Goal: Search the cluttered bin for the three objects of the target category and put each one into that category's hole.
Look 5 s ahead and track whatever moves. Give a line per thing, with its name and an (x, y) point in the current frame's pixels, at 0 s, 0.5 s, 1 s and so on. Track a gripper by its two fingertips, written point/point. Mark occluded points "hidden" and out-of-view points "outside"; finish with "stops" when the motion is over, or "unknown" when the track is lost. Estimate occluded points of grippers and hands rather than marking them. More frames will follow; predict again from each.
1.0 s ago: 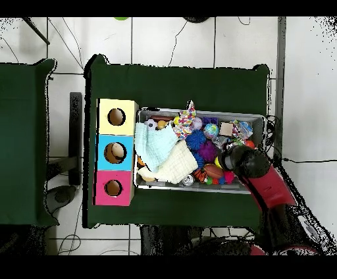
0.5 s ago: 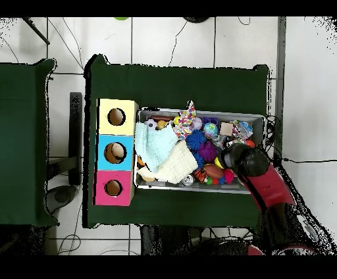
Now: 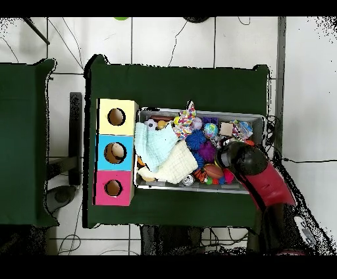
gripper: (228, 144)/(231, 154) (228, 142)/(231, 151) (228, 141)/(231, 151) (222, 140)/(224, 149) (215, 139)/(217, 149) (216, 140)/(218, 149) (215, 141)/(217, 150) (215, 147)/(215, 147) (216, 147)/(216, 147) (216, 146)/(216, 146) (217, 143)/(220, 152)

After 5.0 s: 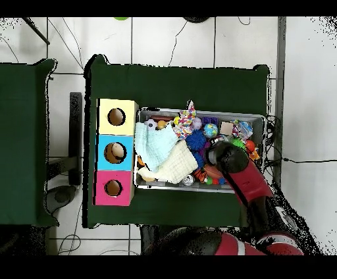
crumpled clear plastic wrap: (221, 144) (222, 144) (224, 143) (225, 142) (225, 142) (225, 142) (225, 142) (225, 142) (228, 141) (231, 139) (226, 139)
gripper: (217, 143)/(220, 152) (220, 142)/(222, 151) (228, 140)/(230, 149) (227, 138)/(231, 147) (227, 138)/(231, 147) (227, 138)/(230, 146) (227, 139)/(230, 145) (227, 139)/(230, 145) (231, 139)/(234, 145) (236, 136)/(239, 142) (230, 134)/(234, 140)

